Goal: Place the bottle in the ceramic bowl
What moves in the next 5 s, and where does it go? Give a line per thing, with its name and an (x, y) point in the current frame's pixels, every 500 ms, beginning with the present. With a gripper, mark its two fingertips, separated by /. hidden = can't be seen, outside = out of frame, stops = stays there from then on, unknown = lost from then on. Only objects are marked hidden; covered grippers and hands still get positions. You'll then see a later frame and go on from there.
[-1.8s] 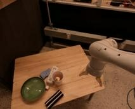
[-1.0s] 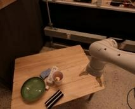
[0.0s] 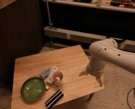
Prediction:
robot's right gripper: (99, 84)/(80, 76) (96, 80)/(79, 70) (82, 67)/(67, 58) (70, 62)/(55, 55) (65, 63)/(51, 58) (65, 62)/(51, 58) (66, 63)/(52, 59) (62, 68)/(48, 65) (61, 70)/(47, 68) (61, 72)/(48, 70) (58, 72)/(52, 71)

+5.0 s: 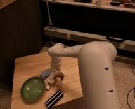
clear bottle with white label and cap: (52, 77) (54, 73) (50, 75) (45, 77) (37, 82) (35, 85) (34, 87) (33, 85) (32, 84) stops
robot's right gripper: (58, 72)/(52, 71) (57, 67)/(56, 67) (56, 64)/(55, 64) (48, 70)/(47, 70) (41, 73)/(38, 73) (43, 77)/(31, 74) (44, 79)/(27, 76) (42, 80)/(25, 78) stops

